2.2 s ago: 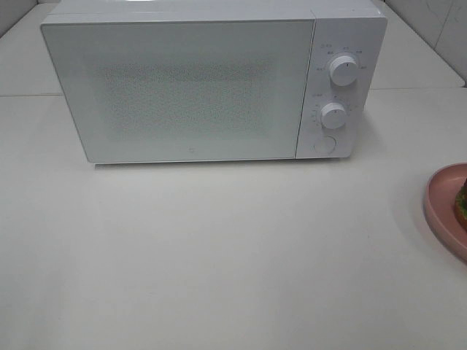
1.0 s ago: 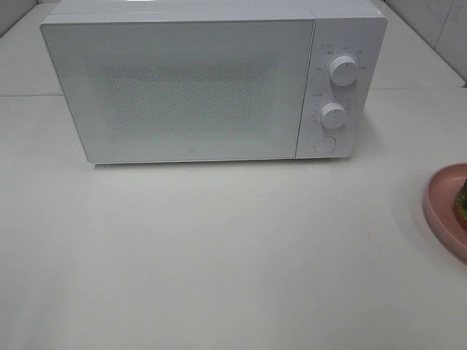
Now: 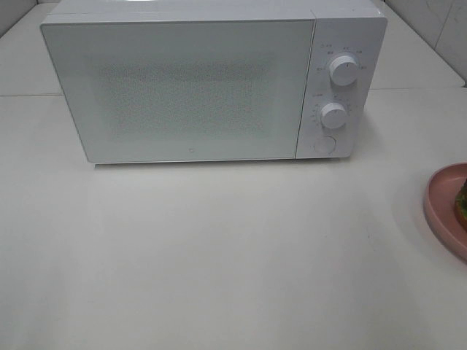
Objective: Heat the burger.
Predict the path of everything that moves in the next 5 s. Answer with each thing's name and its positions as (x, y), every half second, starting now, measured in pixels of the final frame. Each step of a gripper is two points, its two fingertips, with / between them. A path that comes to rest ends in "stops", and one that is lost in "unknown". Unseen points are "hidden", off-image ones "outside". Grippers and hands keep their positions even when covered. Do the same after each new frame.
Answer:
black robot gripper: outside (450, 129)/(463, 117) (410, 151)/(433, 128) (368, 165)/(382, 149) (340, 166)/(347, 159) (326, 166)/(330, 162) (324, 156)/(327, 152) (324, 150)/(326, 145) (323, 148)/(325, 144) (320, 147)/(323, 142) (318, 147)/(321, 143)

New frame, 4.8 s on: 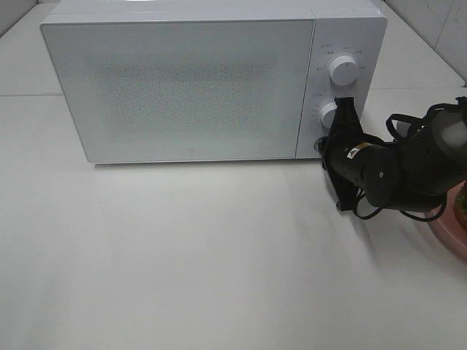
white microwave door: (184, 93) (184, 93) (172, 125) (152, 143) (131, 160) (115, 174) stops
black robot gripper: (320, 147)/(323, 143) (316, 147)/(320, 142) (316, 147)/(320, 142) (319, 150)/(322, 145) (322, 153)/(325, 148) (325, 157)/(328, 152) (336, 168)/(339, 163) (358, 200)/(336, 169) (371, 273)/(412, 274) (363, 267)/(400, 261) (391, 235)/(457, 220)

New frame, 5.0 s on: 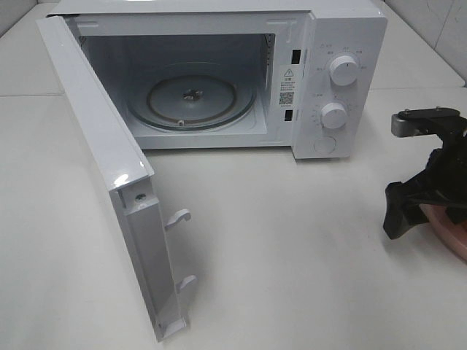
pink plate: (463, 213) (463, 213) (463, 213) (461, 216) (461, 215) (460, 216) (455, 221) (431, 222) (377, 225) (347, 216) (287, 206)
burger: hidden hidden hidden hidden hidden hidden hidden hidden (385, 177) (340, 169) (268, 165)
black robot gripper: (391, 235)/(457, 220) (391, 241)/(460, 226) (399, 238)/(452, 225) (420, 232)/(431, 223) (423, 234)/(434, 225) (432, 241)/(441, 231) (435, 249)/(442, 239) (424, 257)/(425, 246) (390, 261)/(390, 249) (369, 253)/(368, 242) (321, 234)/(318, 224)

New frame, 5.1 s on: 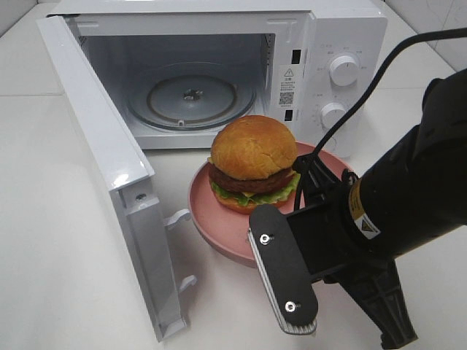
pink plate: (273, 204) (244, 190) (233, 174) (225, 160) (215, 149) (218, 138) (212, 131) (200, 117) (190, 108) (187, 102) (191, 99)
burger: (252, 164) (226, 150) (217, 137) (212, 125) (202, 116) (207, 106) (202, 99) (191, 88) (182, 78) (178, 73) (180, 72)
black robot gripper: (310, 230)/(306, 220) (282, 213)/(278, 203) (270, 195)/(266, 187) (259, 179)/(255, 171) (246, 166)/(242, 157) (249, 154)/(246, 146) (243, 146)/(240, 138) (228, 133)/(225, 125) (216, 123)/(213, 115) (210, 118)/(207, 110) (209, 117)/(207, 109)

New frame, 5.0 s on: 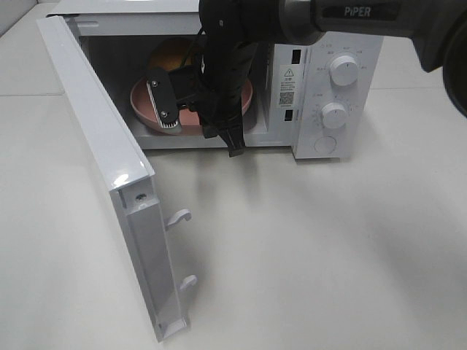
pink plate: (191, 99) (188, 90) (186, 93) (182, 92) stops
black robot gripper: (209, 117)/(207, 109) (205, 109)/(202, 101) (202, 112)/(200, 104) (198, 112)/(196, 104) (198, 112)/(196, 104) (203, 117)/(194, 93) (207, 125)/(199, 95) (211, 133)/(204, 97) (217, 141)/(212, 103) (222, 147)/(222, 115) (225, 152)/(232, 129)

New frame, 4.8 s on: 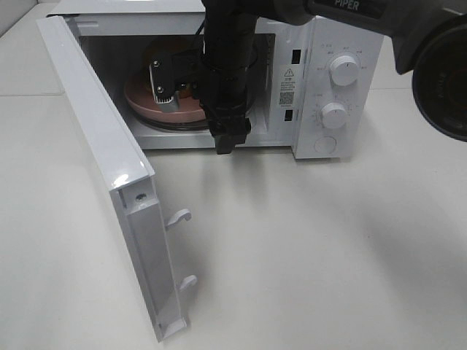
black robot gripper: (223, 149)/(226, 122) (227, 155)/(241, 139) (242, 162)/(261, 148) (260, 176)/(288, 160) (295, 189)/(331, 169) (344, 188)/(381, 170) (393, 187)/(431, 171) (444, 187)/(461, 178) outside outside outside

